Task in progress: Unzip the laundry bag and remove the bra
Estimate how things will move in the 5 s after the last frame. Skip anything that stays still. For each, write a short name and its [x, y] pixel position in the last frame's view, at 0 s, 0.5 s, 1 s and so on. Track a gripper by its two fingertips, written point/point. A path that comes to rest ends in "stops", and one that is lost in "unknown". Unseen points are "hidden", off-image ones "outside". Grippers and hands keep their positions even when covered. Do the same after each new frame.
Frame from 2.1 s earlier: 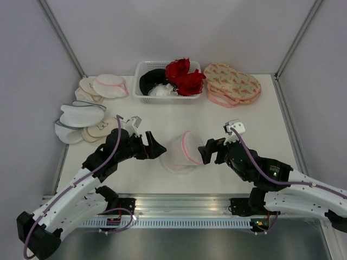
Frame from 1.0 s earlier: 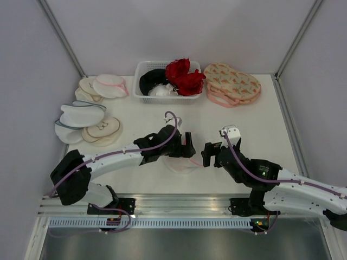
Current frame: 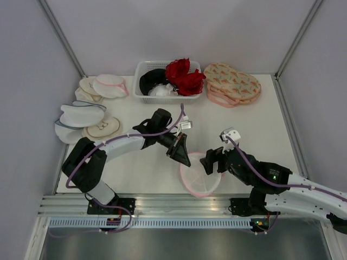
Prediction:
white mesh laundry bag with pink trim: [202, 174] [201, 170] [201, 164] [203, 157] [195, 156] [191, 153] [183, 146] [178, 141] [179, 143] [179, 145] [188, 144]
robot's left gripper: [191, 165]/[191, 165] [192, 161]/[190, 164] [169, 141]/[181, 143] [176, 163]/[186, 160] [184, 166]/[194, 161] [188, 159]/[188, 159] [174, 144]/[174, 144] [174, 144]/[174, 144] [175, 145]/[175, 145] [173, 147]/[173, 147] [184, 137]/[184, 137]
robot's right gripper: [201, 159]/[218, 152] [202, 163]/[202, 163] [210, 157]/[210, 157] [209, 155]/[209, 155] [201, 154]/[201, 154] [200, 155]/[200, 155] [190, 153]/[203, 156] [188, 166]/[194, 164] [184, 159]/[186, 158] [200, 154]/[200, 154] [208, 154]/[208, 154]

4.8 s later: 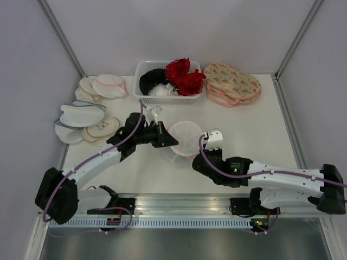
white mesh laundry bag with pink trim: [184, 144] [196, 145] [195, 148] [193, 152] [190, 150] [193, 146] [207, 140] [202, 155] [195, 160] [191, 152] [193, 143]
robot's left gripper: [177, 143]/[177, 143] [181, 133]/[189, 133] [170, 153]/[182, 151] [180, 155]/[184, 153] [176, 149]/[176, 149] [180, 138]/[180, 138] [168, 127]/[181, 124] [171, 145]/[182, 143] [189, 155]/[189, 155] [177, 143]/[177, 143] [181, 132]/[181, 132]
robot's right gripper: [206, 153]/[206, 153] [204, 160]/[204, 160] [190, 165]/[190, 165] [180, 166]/[180, 166] [191, 166]/[191, 166] [211, 155]/[211, 155] [199, 157]/[199, 157] [181, 162]/[181, 162] [181, 162]/[181, 162] [190, 168]/[190, 168] [211, 151]/[211, 151]

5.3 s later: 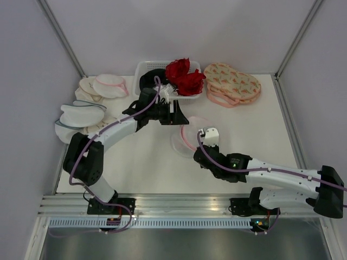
white mesh laundry bag with pink trim: [194, 137] [194, 142] [193, 145] [187, 147] [188, 154] [193, 153] [201, 153] [201, 154] [196, 156] [195, 156] [198, 155]
robot's left gripper: [179, 123]/[189, 123] [169, 144]/[179, 142] [183, 149]/[183, 149] [171, 144]/[181, 142] [161, 147]/[174, 143] [163, 159]/[174, 155] [182, 156]/[184, 155] [181, 153]/[181, 153] [176, 153]/[176, 153] [174, 154]/[174, 154] [168, 155]/[168, 155]
robot's right gripper: [202, 154]/[202, 154] [183, 159]/[183, 159] [184, 160]/[184, 160] [200, 164]/[200, 164] [215, 161]/[215, 161] [214, 160]/[214, 160] [210, 162]/[210, 162] [212, 158]/[231, 157] [188, 148]/[207, 143] [194, 155]/[194, 155] [216, 163]/[218, 163]

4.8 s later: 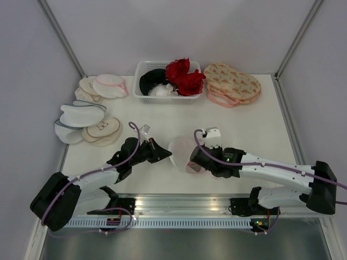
white mesh laundry bag with pink trim: [195, 155] [200, 155] [200, 155] [201, 155] [202, 159] [203, 159] [202, 156] [201, 156] [203, 160] stops
pink satin bra: [191, 154] [190, 153] [189, 153] [191, 154] [196, 148] [197, 126] [181, 90] [178, 73] [183, 64] [179, 74] [181, 74]
taupe bra: [192, 162] [191, 162] [190, 161] [191, 162] [192, 163] [192, 161] [192, 156] [192, 155] [193, 161] stops
robot's left gripper: [171, 153]/[171, 153] [169, 157]/[169, 157] [169, 158]/[169, 158] [170, 160]/[170, 160] [170, 161]/[170, 161] [170, 161]/[170, 161] [171, 161]/[171, 161] [170, 163]/[170, 163] stops
robot's right gripper: [211, 159]/[211, 159] [197, 165]/[211, 162] [185, 159]/[191, 158] [193, 155]/[193, 155] [197, 151]/[197, 151] [193, 113]/[193, 113] [179, 61]/[179, 61] [169, 26]/[169, 26] [178, 32]/[178, 32] [174, 62]/[175, 62] [187, 47]/[206, 46]

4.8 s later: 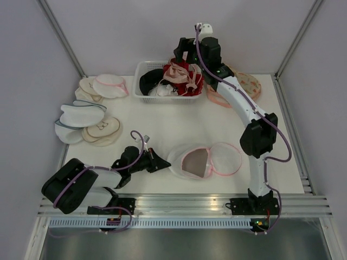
taupe bra: [194, 161] [194, 161] [194, 161] [194, 161] [194, 161] [192, 160] [191, 161] [188, 150] [173, 100] [162, 62] [164, 58]
robot's right gripper: [177, 51]/[194, 49] [203, 109]/[223, 108] [208, 151]/[221, 150] [199, 164]/[211, 163] [195, 163]/[207, 162] [193, 160]/[193, 160] [195, 158]/[195, 158] [195, 150]/[195, 150] [171, 75]/[171, 75] [157, 44]/[157, 44] [163, 35]/[163, 35]

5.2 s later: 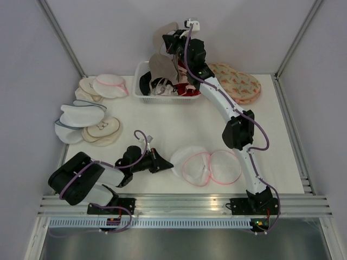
white mesh laundry bag with pink trim: [205, 166] [204, 167] [203, 165] [199, 159] [186, 149] [186, 152] [189, 150] [188, 152] [177, 156] [172, 160] [172, 161]
taupe bra: [165, 56] [163, 75] stops
robot's left gripper: [173, 165]/[173, 165] [172, 167]/[172, 167] [172, 165]/[172, 165] [165, 160]/[165, 160] [153, 157]/[153, 157] [155, 160]/[155, 160] [157, 160]/[157, 160] [156, 158]/[166, 152] [146, 162]/[157, 154] [143, 160]/[153, 151] [143, 158]/[152, 150]
robot's right gripper: [165, 36]/[165, 36] [167, 52]/[177, 52] [185, 41]/[204, 42] [210, 129]/[229, 130] [218, 155]/[235, 161] [212, 155]/[219, 159] [223, 150]/[223, 150] [220, 135]/[220, 135] [181, 158]/[181, 158] [170, 178]/[170, 178] [161, 192]/[167, 171]

